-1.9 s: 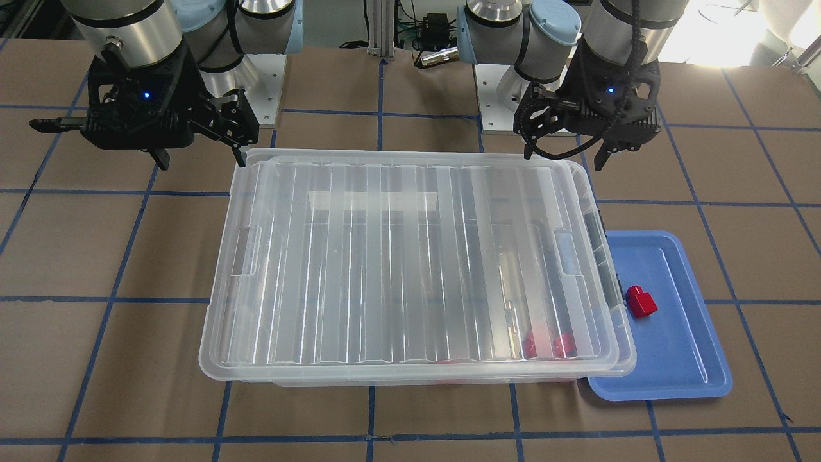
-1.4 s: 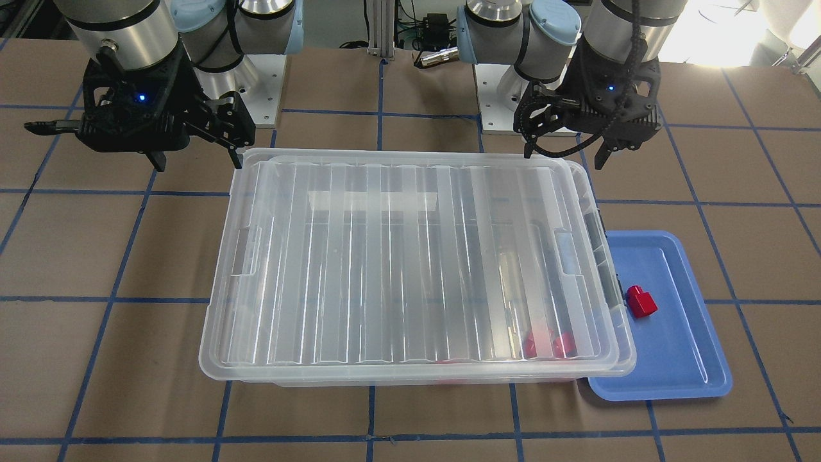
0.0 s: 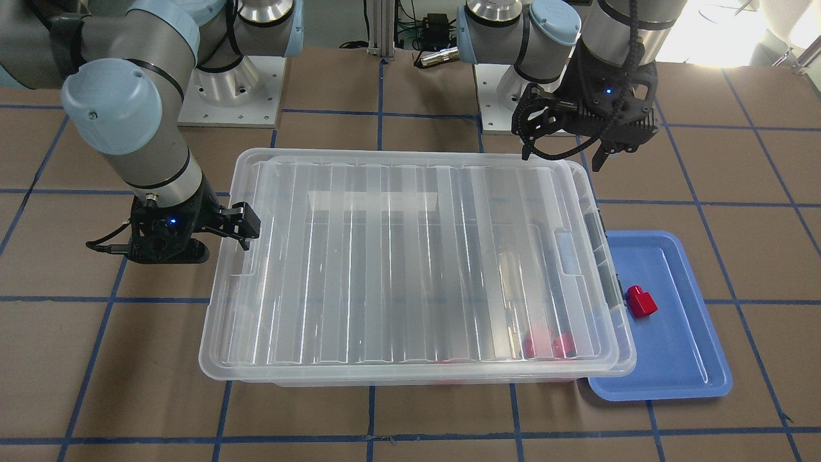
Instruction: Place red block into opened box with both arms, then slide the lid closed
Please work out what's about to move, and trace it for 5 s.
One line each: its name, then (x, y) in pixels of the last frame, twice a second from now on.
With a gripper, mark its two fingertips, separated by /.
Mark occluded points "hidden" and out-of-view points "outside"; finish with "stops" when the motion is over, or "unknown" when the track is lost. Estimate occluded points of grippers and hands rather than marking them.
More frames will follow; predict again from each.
clear plastic lid: (413, 262) (374, 261) (334, 260) (303, 259) (297, 259) (291, 258) stops
robot's right gripper: (244, 243)/(187, 244) (216, 244)/(157, 242) (164, 242)/(100, 238) (123, 239)/(56, 235) (114, 238)/(47, 234) (112, 232)/(40, 228) (150, 173)/(80, 173) (192, 163)/(123, 160) stops

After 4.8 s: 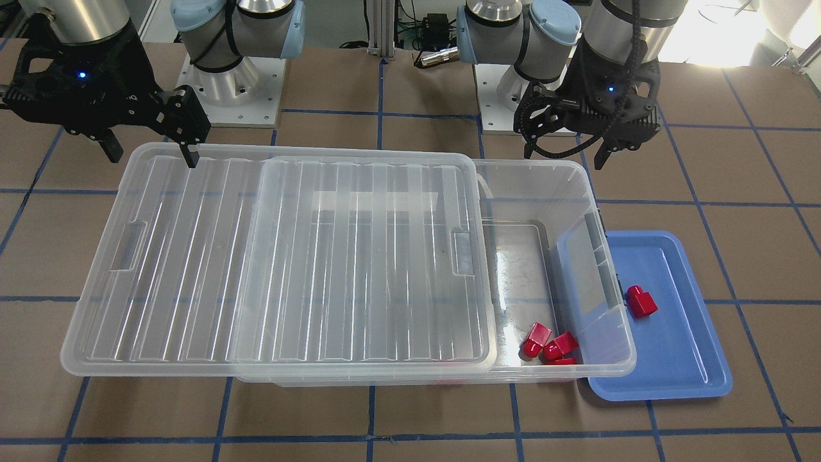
red block: (641, 302) (641, 302) (641, 302) (641, 302) (641, 302) (641, 302) (641, 302) (659, 284) (662, 269) (614, 267) (566, 265)
robot's left gripper: (593, 165)/(529, 155) (614, 171)/(551, 161) (711, 215)/(656, 213) (704, 267)/(659, 269) (676, 287)/(637, 294) (659, 302)/(625, 311) (646, 307)/(633, 310) (673, 294)/(658, 297) (665, 275)/(647, 275) (588, 269)/(568, 268) (547, 271)/(528, 271)

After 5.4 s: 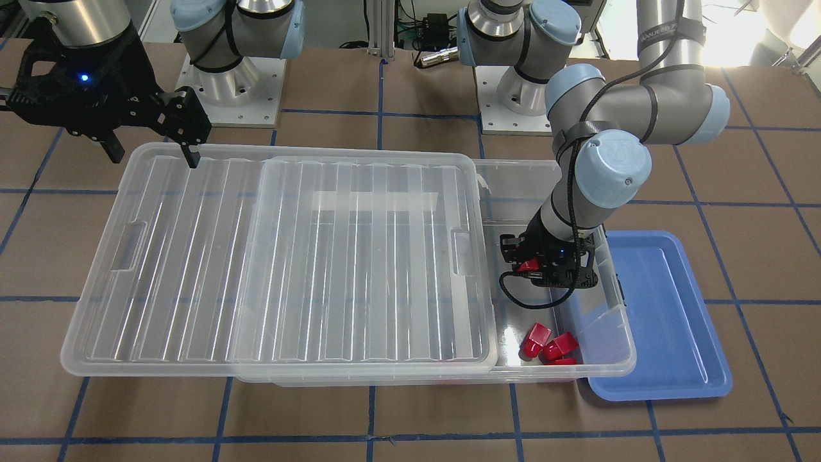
clear plastic lid: (290, 258) (290, 258) (290, 258) (290, 258) (290, 258) (290, 258) (291, 258) (299, 258) (347, 262) (378, 262) (408, 262)
robot's left gripper: (532, 267)/(515, 266) (527, 267)/(510, 267) (525, 267)/(508, 267) (529, 270)/(501, 270) (557, 271)/(512, 271) (559, 240)/(506, 241) (584, 182)/(521, 182) (596, 171)/(532, 171) stops
robot's right gripper: (193, 163)/(123, 158) (193, 163)/(123, 158) (193, 163)/(123, 158) (190, 164)/(120, 160) (123, 172)/(53, 167) (65, 182)/outside (97, 221)/(39, 221) (112, 226)/(57, 227) (158, 232)/(103, 235) (199, 236)/(144, 240) (224, 239)/(169, 242)

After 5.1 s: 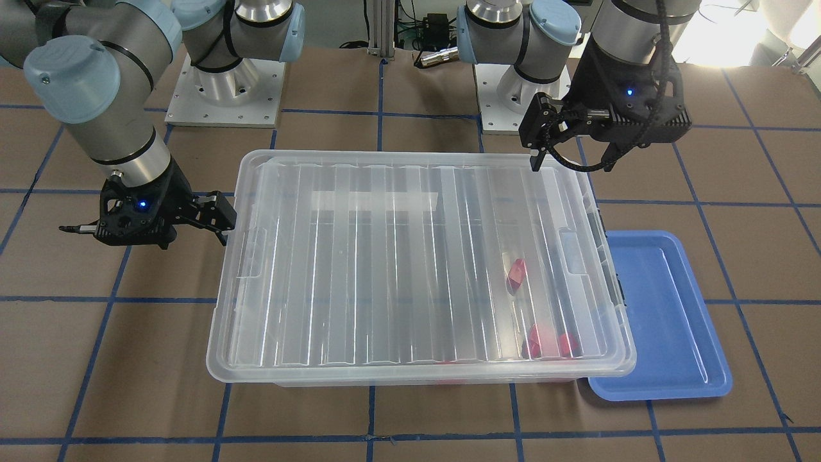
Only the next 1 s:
robot's right gripper: (224, 240)/(169, 243) (205, 227)/(143, 230) (217, 169)/(148, 171)

